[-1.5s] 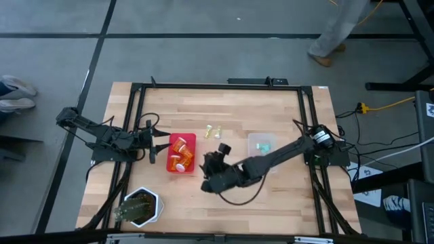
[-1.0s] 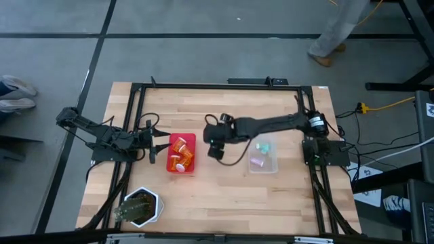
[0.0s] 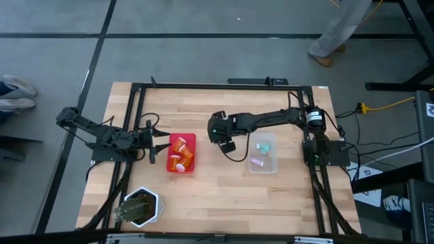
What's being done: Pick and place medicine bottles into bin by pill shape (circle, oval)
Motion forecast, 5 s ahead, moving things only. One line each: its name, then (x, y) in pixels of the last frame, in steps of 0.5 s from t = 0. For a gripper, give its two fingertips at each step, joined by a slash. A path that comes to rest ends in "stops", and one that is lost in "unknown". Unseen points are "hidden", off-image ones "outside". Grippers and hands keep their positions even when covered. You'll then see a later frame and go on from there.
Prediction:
robot's right gripper: (218, 137)/(216, 130) (220, 134)/(218, 128) (220, 134)/(218, 128) (219, 136)/(220, 131) (225, 132)/(226, 128) (243, 139)/(243, 135) (260, 144)/(261, 141) (268, 152)/(269, 148) (260, 158)/(262, 154) (258, 159)/(263, 151) (235, 152)/(241, 144)

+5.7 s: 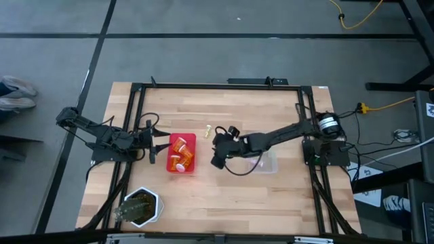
robot's right gripper: (213, 149)/(217, 141) (209, 145)/(213, 138) (205, 141)/(205, 133) (207, 134)/(207, 126) (204, 135)/(204, 128) (211, 137)/(212, 130) (221, 131)/(223, 125) (221, 136)/(223, 130) (224, 129)/(226, 126) (247, 125)/(249, 121) (263, 134)/(266, 130)

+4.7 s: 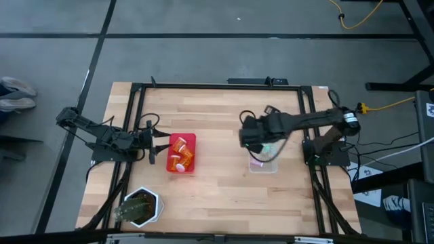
robot's right gripper: (256, 129)/(259, 124) (264, 138)/(267, 134) (268, 146)/(271, 142) (270, 146)/(273, 140) (269, 149)/(273, 143) (248, 156)/(250, 148) (224, 172)/(223, 163) (221, 173)/(220, 163) (229, 197)/(222, 188) (262, 187)/(254, 178) (284, 163)/(278, 153)

